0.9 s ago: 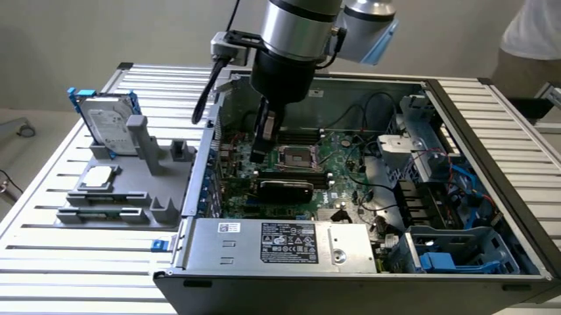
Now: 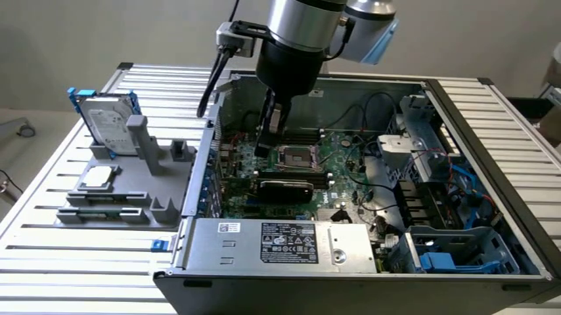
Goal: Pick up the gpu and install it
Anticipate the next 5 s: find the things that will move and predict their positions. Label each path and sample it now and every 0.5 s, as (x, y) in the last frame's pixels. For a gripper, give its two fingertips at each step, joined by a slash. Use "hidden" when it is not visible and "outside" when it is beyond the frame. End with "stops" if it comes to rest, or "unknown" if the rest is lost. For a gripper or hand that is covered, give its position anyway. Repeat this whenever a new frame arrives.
gripper: (261, 154)/(261, 154) (261, 155)/(261, 155) (256, 158)/(256, 159) (250, 162)/(250, 162) (248, 162)/(248, 163) (244, 161)/(244, 161) (234, 160)/(233, 160) (226, 160)/(226, 160) (221, 161)/(221, 161) stops

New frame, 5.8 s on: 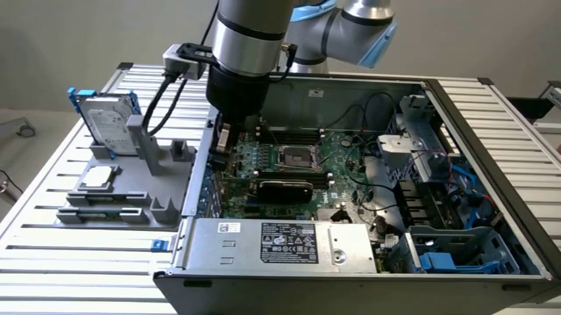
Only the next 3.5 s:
gripper: (220, 168)/(220, 168) (221, 168)/(221, 168) (225, 168)/(225, 168) (231, 167)/(231, 167) (242, 162)/(242, 162) (251, 152)/(251, 153) (257, 151)/(257, 151) (268, 153)/(268, 153)

